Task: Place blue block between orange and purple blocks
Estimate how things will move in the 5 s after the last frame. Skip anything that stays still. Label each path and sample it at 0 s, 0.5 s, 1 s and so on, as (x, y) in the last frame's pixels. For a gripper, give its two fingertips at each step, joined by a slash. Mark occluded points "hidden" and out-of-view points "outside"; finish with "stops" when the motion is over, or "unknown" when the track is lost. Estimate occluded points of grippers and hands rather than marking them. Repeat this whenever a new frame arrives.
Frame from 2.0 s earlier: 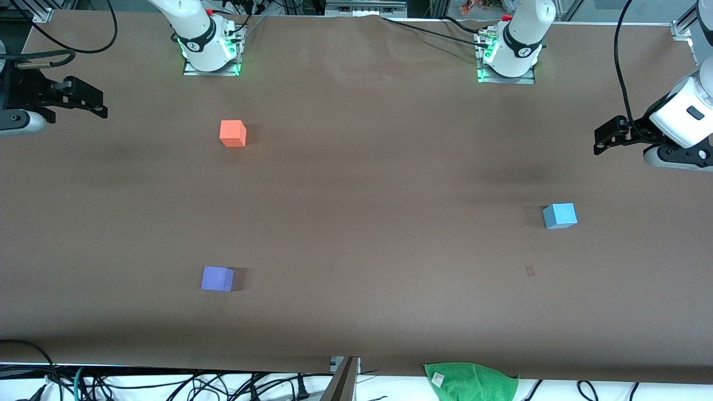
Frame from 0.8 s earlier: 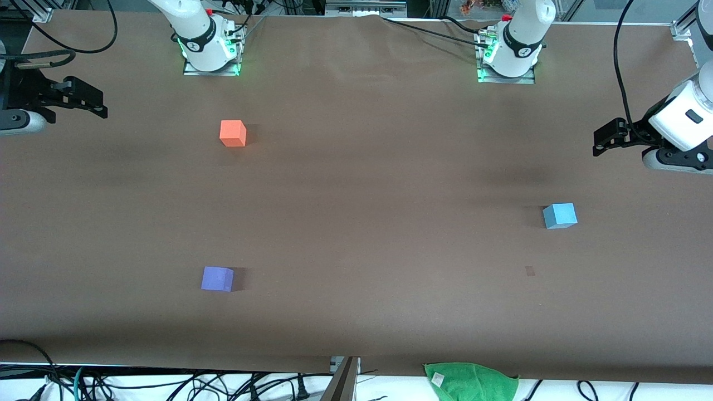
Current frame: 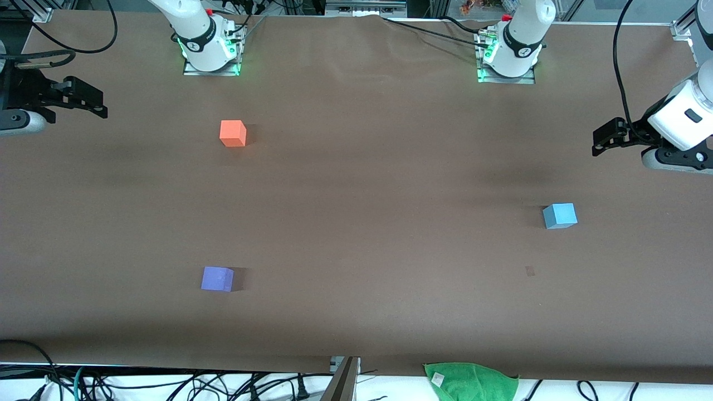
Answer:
robot's left gripper: (595, 152)/(640, 156) (594, 153)/(639, 157) (583, 185)/(624, 188) (571, 217)/(605, 216) (557, 219)/(589, 219) (550, 214)/(580, 214) (544, 216)/(564, 216) (545, 217)/(566, 219) (465, 192)/(487, 196) (375, 185)/(395, 186) (356, 190)/(381, 190)

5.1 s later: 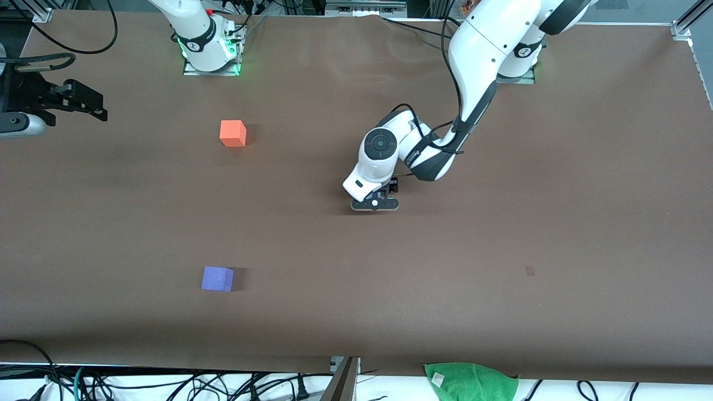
light blue block: hidden (370, 187) (370, 187) (370, 187) (370, 187) (370, 187) (370, 187) (370, 187) (369, 187) (365, 190) (339, 196)
robot's left gripper: (356, 192)/(383, 192) (362, 179)/(394, 178) (436, 167)/(476, 162) (531, 164)/(575, 162) (583, 155)/(628, 153) (584, 140)/(629, 138) (584, 137)/(629, 136) stops
robot's right gripper: (59, 123)/(106, 119) (63, 135)/(109, 130) (97, 149)/(141, 142) (180, 169)/(220, 162) (276, 184)/(312, 183) (330, 187)/(362, 190) (351, 184)/(380, 186) (353, 185)/(382, 186) (353, 187)/(381, 188) (359, 190)/(378, 191) (328, 199)/(349, 201)

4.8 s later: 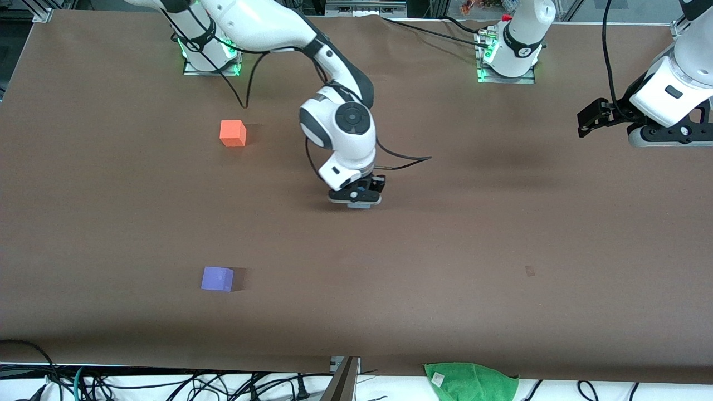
light blue block: (360, 195) (295, 199) (230, 204) (219, 197) (222, 196) stops
robot's right gripper: (348, 195)/(368, 197) (274, 205)/(296, 207) (219, 201)/(240, 203) (206, 198)/(226, 199) (211, 197)/(230, 198) (217, 200)/(235, 200) (210, 200)/(239, 200) (177, 197)/(211, 191) (133, 176)/(172, 170) (108, 151)/(150, 144) (79, 128)/(126, 121)

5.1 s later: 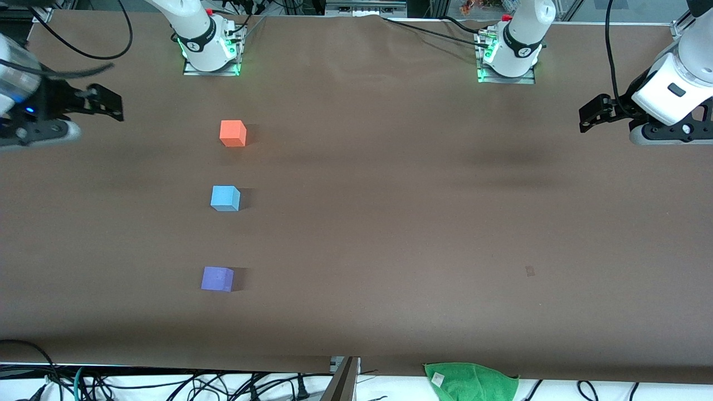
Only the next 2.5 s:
robot's right gripper: (73, 125)/(120, 118) (60, 112)/(109, 106) (71, 112)/(119, 107) stops

